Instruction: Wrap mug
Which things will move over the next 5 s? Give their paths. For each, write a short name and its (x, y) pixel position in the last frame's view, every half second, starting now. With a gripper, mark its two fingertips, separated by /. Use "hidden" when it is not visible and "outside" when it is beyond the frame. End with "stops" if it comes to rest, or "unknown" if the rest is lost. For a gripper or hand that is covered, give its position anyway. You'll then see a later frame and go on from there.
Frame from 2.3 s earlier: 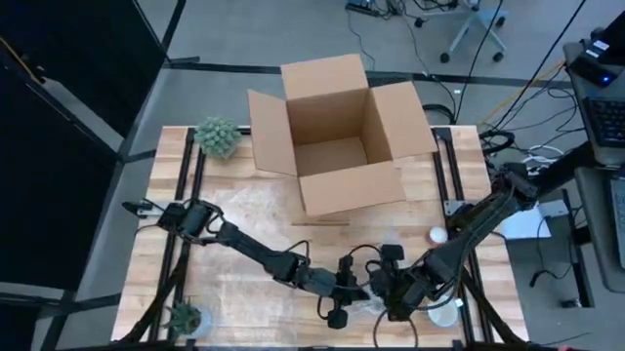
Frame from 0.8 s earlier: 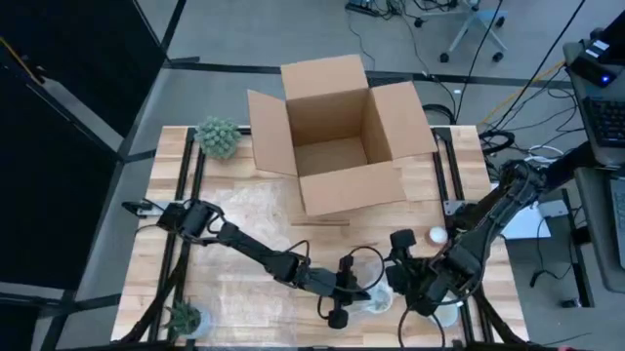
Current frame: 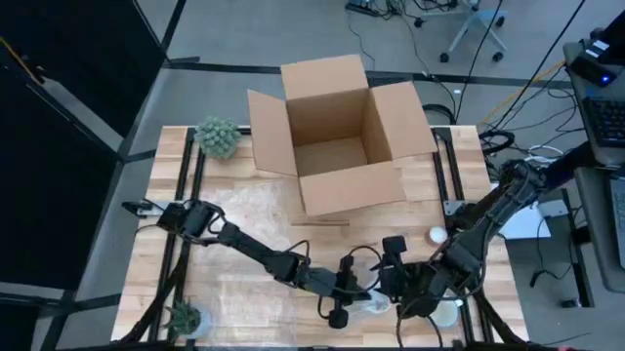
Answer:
left gripper: (371, 295)/(370, 299) (371, 295)/(370, 299) (368, 296)/(367, 300) (364, 296)/(363, 300) (357, 300)/(356, 304) (323, 291)/(321, 295) (330, 294)/(328, 299) (311, 289)/(307, 301) (344, 288)/(339, 303) (368, 291)/(363, 306) (376, 292)/(371, 307)
right gripper: (382, 270)/(380, 274) (383, 268)/(381, 272) (385, 278)/(383, 282) (382, 288)/(379, 292) (371, 279)/(368, 284) stops

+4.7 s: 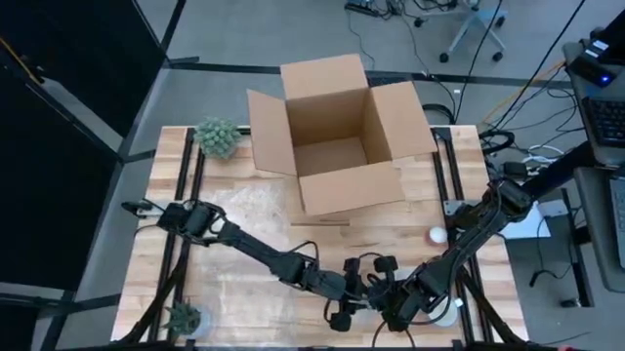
right gripper: (371, 276)/(368, 280) (374, 274)/(370, 286) (380, 271)/(378, 294) (387, 270)/(388, 300) (387, 270)/(388, 300) (386, 270)/(388, 300) (384, 270)/(387, 301) (382, 269)/(386, 302) (377, 271)/(380, 302) (372, 272)/(372, 301) (366, 274)/(364, 300)

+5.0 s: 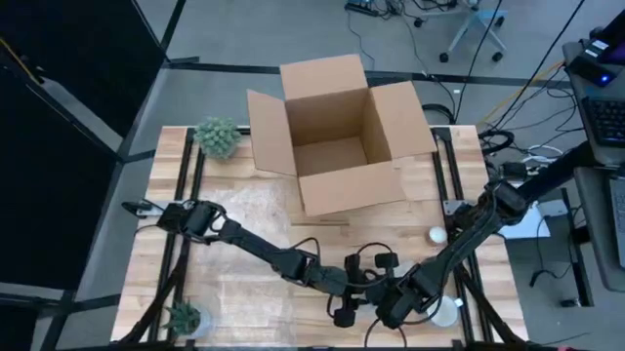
left gripper: (374, 288)/(371, 303) (362, 291)/(358, 307) (359, 292)/(355, 307) (369, 285)/(366, 302) (367, 283)/(364, 300) stops
right gripper: (366, 274)/(364, 300) (366, 275)/(365, 301) (366, 276)/(366, 301) (365, 277)/(364, 297) (362, 279)/(361, 291) (360, 281)/(359, 287) (360, 282)/(359, 287) (362, 281)/(361, 286) (364, 281)/(363, 286) (361, 279)/(360, 284) (358, 279)/(356, 284)

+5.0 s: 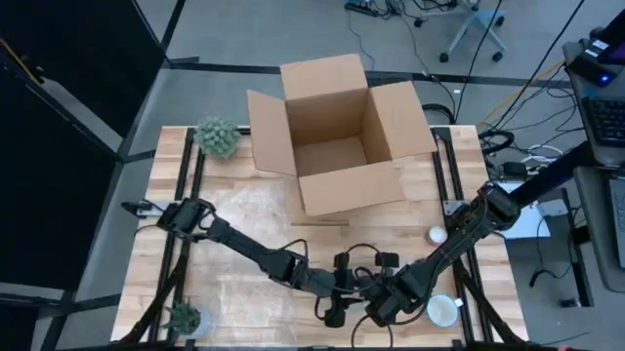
left gripper: (363, 285)/(360, 301) (368, 282)/(366, 298) (373, 280)/(372, 295) (376, 279)/(376, 293) (376, 279)/(376, 293) (376, 280)/(376, 295) (377, 282)/(376, 299) (380, 279)/(379, 296) (380, 278)/(379, 296) (381, 277)/(380, 295) (383, 275)/(382, 291)
right gripper: (358, 279)/(356, 284) (370, 274)/(368, 280) (382, 270)/(380, 275) (394, 263)/(390, 272) (393, 263)/(389, 277) (380, 273)/(377, 285) (372, 274)/(369, 287) (371, 276)/(368, 288) (374, 277)/(371, 286) (377, 277)/(375, 284) (385, 272)/(383, 279)

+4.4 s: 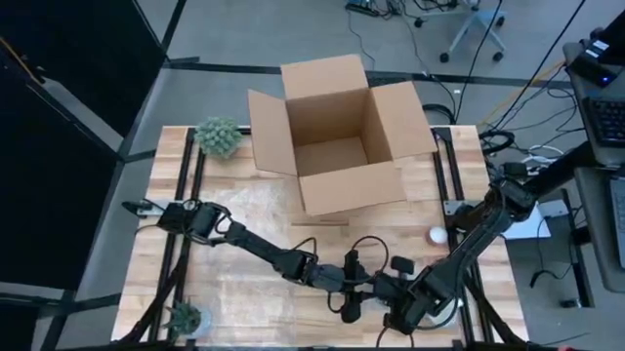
right gripper: (376, 278)/(374, 285) (383, 273)/(381, 280) (391, 269)/(389, 275) (397, 267)/(395, 273) (399, 279)/(397, 284) (380, 283)/(378, 289) (380, 276)/(378, 282) (413, 264)/(411, 270) (398, 266)/(396, 275) (397, 273)/(396, 287) (394, 280)/(392, 293)

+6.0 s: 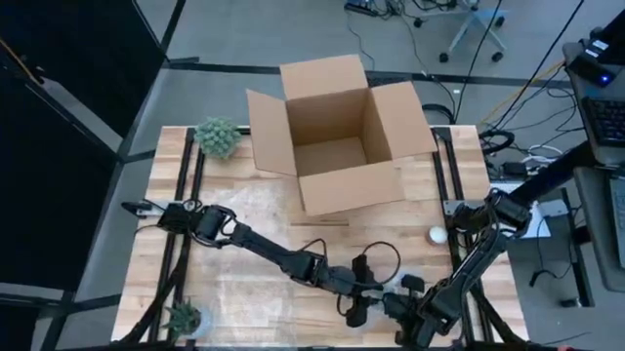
white mug: (385, 295) (380, 294) (378, 296) (379, 297) (378, 294) (375, 291) (375, 281) (376, 269) (377, 261) stops
clear bubble wrap: (388, 294) (381, 293) (379, 295) (381, 297) (380, 293) (377, 288) (377, 278) (377, 266) (378, 258) stops
left gripper: (384, 287)/(381, 300) (380, 287)/(377, 300) (376, 289)/(373, 301) (374, 292)/(371, 304) (375, 290)/(373, 303) (374, 286)/(371, 300) (374, 278)/(371, 291) (375, 267)/(372, 280) stops
right gripper: (386, 295)/(384, 305) (392, 299)/(390, 309) (400, 298)/(398, 309) (395, 295)/(393, 307) (390, 291)/(388, 303) (401, 274)/(398, 288) (399, 271)/(395, 285) (394, 272)/(389, 285) (395, 270)/(389, 282) stops

